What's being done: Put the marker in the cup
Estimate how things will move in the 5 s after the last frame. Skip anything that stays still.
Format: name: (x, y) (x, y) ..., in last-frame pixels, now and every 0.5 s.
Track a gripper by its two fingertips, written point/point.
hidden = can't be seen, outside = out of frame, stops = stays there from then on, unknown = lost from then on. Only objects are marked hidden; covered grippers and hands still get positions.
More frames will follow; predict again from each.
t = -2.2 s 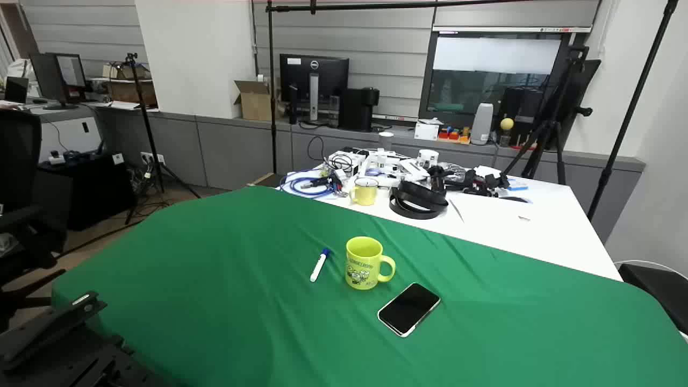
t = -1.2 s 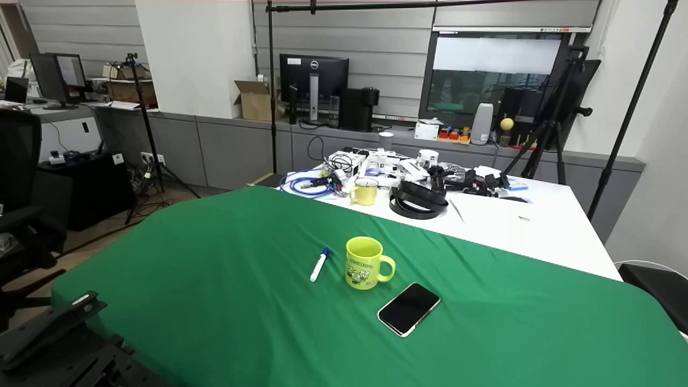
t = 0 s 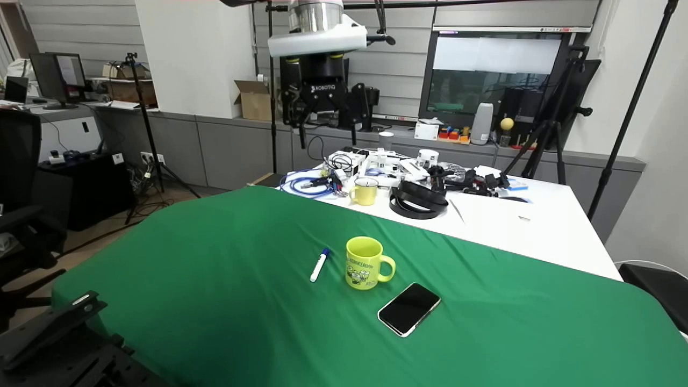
gripper: (353, 143)/(308, 147) (352, 156)/(309, 160) (340, 198)/(302, 199) (343, 209)/(308, 209) (343, 209)/(308, 210) (342, 221)/(310, 222) (337, 237)/(307, 238) (336, 247)/(305, 245) (332, 252)/(302, 249) (329, 256)/(300, 252) (321, 259)/(306, 257)

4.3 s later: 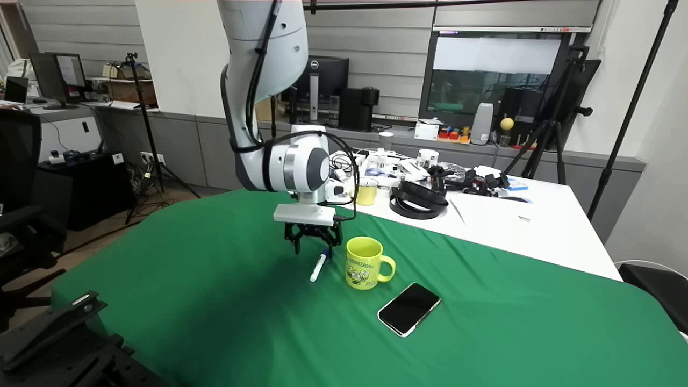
white marker with blue cap: (320, 264) (314, 263) (307, 262) (309, 257) (319, 242) (333, 220) (353, 207) (361, 204) (357, 218) (357, 231) (360, 235)
gripper: (330, 255)/(300, 251) (324, 259)/(304, 257) (314, 257)/(308, 256) (314, 256)/(308, 255) (322, 237)/(316, 236) (338, 220)/(332, 219) (359, 209)/(353, 207) (363, 207)/(356, 203) (358, 228)/(352, 224) (358, 239)/(353, 234) (360, 244)/(355, 239)

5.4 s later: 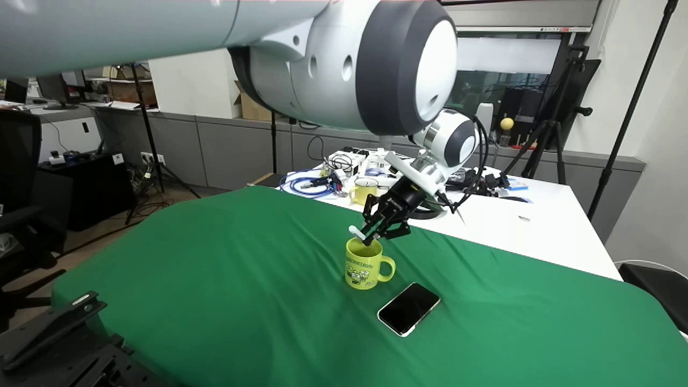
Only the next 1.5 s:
white marker with blue cap: (363, 239) (362, 252) stops
gripper: (364, 244)/(359, 239) (370, 245)/(355, 231) (378, 233)/(353, 211) (378, 221)/(352, 200)

